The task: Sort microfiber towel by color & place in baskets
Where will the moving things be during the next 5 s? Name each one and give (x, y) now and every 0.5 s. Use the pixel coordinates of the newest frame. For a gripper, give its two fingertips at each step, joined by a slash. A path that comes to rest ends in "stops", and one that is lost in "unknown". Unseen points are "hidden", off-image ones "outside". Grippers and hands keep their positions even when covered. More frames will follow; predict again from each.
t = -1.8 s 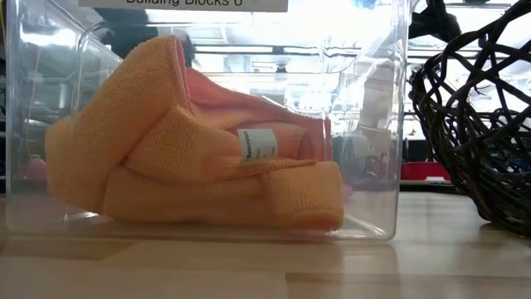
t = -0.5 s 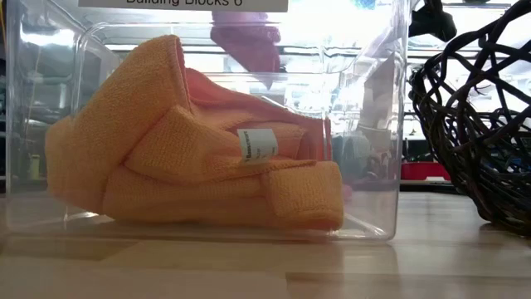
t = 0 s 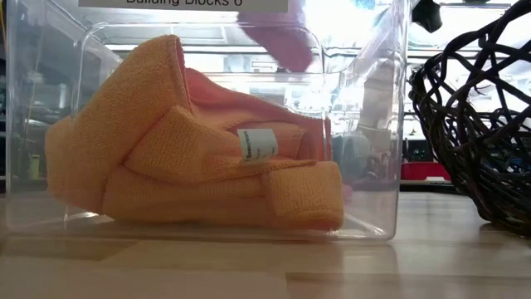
pink microfiber towel: (275, 23) (313, 21) (334, 21) (340, 20) (405, 22) (485, 29) hidden hidden hidden hidden hidden
robot's left gripper: outside outside outside outside (248, 2)/outside outside outside outside outside outside outside
robot's right gripper: outside/(365, 25) outside outside outside (374, 4)/(374, 4) outside outside outside outside (330, 72)/(341, 99) (303, 158)/(313, 164)

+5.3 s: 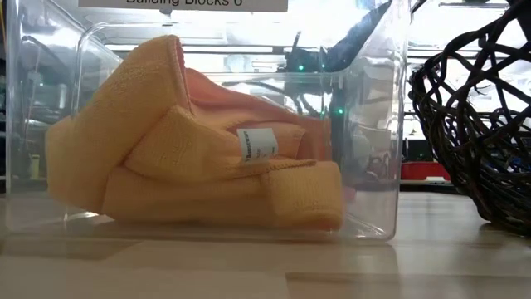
pink microfiber towel: (334, 189) (388, 168) (436, 37) (523, 108) (510, 145) (508, 156) stops
robot's left gripper: outside outside outside outside outside outside (203, 22)/(211, 5) (126, 126)/(141, 126) (113, 163)/(131, 163) (127, 177)/(128, 177) (172, 38)/(172, 38)
robot's right gripper: (317, 199)/(328, 199) (392, 157)/(392, 157) outside outside outside outside outside outside/(472, 8) outside/(475, 8) outside/(474, 4) outside

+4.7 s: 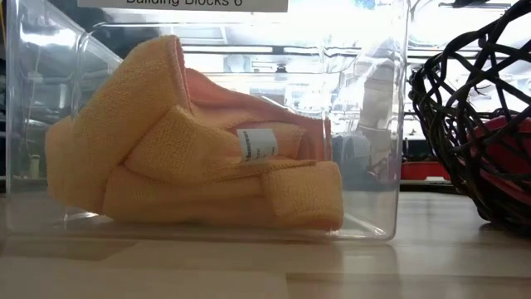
orange microfiber towel: hidden hidden (241, 35) (245, 45) (266, 73) (278, 87) stops
robot's left gripper: (144, 143)/(144, 143) outside outside outside outside outside outside outside outside outside (278, 75)/(278, 75)
robot's right gripper: outside/(463, 1) outside/(436, 1) outside/(431, 6) outside/(434, 4) outside/(432, 4) outside/(432, 4) outside/(430, 5) outside/(431, 5) outside/(432, 5) outside/(416, 15) outside/(404, 22)

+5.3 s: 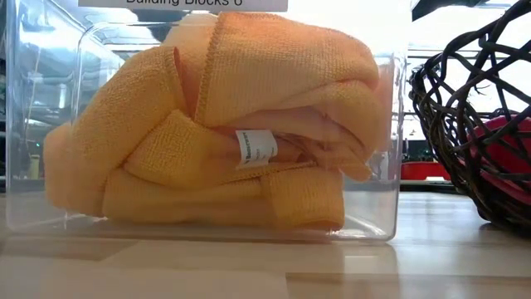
robot's left gripper: (256, 104)/(256, 104) (256, 123)/(256, 123) (254, 129)/(258, 128) (247, 71)/(257, 61) (233, 2)/outside (184, 20)/(183, 9) (161, 46)/(161, 46) (159, 37)/(159, 37) stops
robot's right gripper: outside/(402, 22) outside/(395, 23) outside/(392, 28) (365, 0)/(393, 31) (363, 6)/(390, 36) outside/(385, 24) (422, 5)/(422, 6) (406, 40)/(406, 40) (374, 66)/(374, 66) (403, 49)/(403, 49) (417, 57)/(417, 57)

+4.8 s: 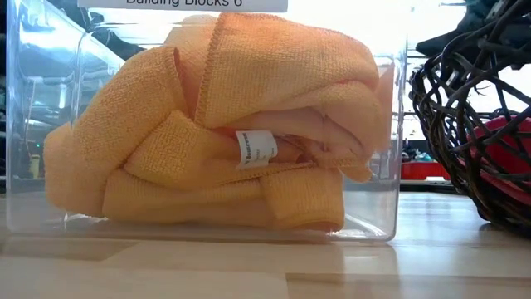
robot's left gripper: (159, 39)/(159, 39) (159, 42)/(159, 42) (159, 43)/(159, 42) (159, 44)/(159, 44) (141, 33)/(141, 33) (123, 40)/(123, 40) (125, 45)/(125, 45) stops
robot's right gripper: (417, 50)/(417, 50) (412, 66)/(412, 66) (410, 82)/(410, 82) stops

